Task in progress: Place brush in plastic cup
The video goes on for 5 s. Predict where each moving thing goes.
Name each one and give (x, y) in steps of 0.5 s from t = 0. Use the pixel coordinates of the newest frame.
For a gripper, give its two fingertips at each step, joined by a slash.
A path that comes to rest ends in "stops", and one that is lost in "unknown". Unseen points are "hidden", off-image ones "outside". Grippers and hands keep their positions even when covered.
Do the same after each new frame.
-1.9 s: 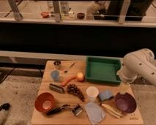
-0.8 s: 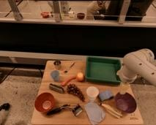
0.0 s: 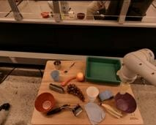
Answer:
robot's right gripper: (122, 92)/(117, 74) (122, 92)/(117, 74) (119, 90)/(114, 73) (115, 88)/(108, 71) (112, 88)/(105, 71) (108, 87)/(100, 71) (106, 88)/(98, 72) (105, 92)/(97, 75) (106, 99)/(98, 81) (106, 103)/(99, 84) (103, 105)/(96, 85)

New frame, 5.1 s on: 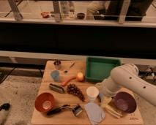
robot's right gripper: (102, 105)/(95, 86) (100, 107)/(94, 87) (97, 110)/(93, 89) (94, 113)/(90, 92) (90, 115)/(86, 94) (87, 117)/(82, 96) (85, 118)/(81, 97) (83, 118)/(79, 97) (80, 119)/(76, 98) (77, 120)/(73, 99) (74, 119)/(71, 98)

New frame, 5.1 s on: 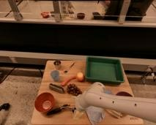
black-handled razor-shaped brush: (65, 110) (65, 110) (65, 110) (65, 111) (66, 112) (67, 112) (66, 110) (65, 106) (64, 103) (62, 99) (58, 96)
robot's right gripper: (73, 118)/(71, 98) (71, 117)/(69, 98) (69, 117)/(68, 98) (68, 116)/(67, 101) (69, 111)/(69, 107) (70, 107)/(70, 106) (68, 105)/(68, 104) (67, 101)/(67, 100) (67, 98)/(67, 96) (65, 94)/(65, 93) (61, 90)/(61, 89)

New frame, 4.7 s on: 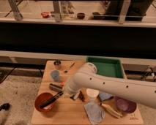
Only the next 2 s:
black-handled razor-shaped brush: (60, 98) (57, 94) (53, 91) (51, 87) (48, 84)
robot's right gripper: (63, 93)/(63, 92) (60, 89)/(60, 88) (56, 86)/(56, 85) (54, 82)/(54, 81) (51, 79)/(51, 78)

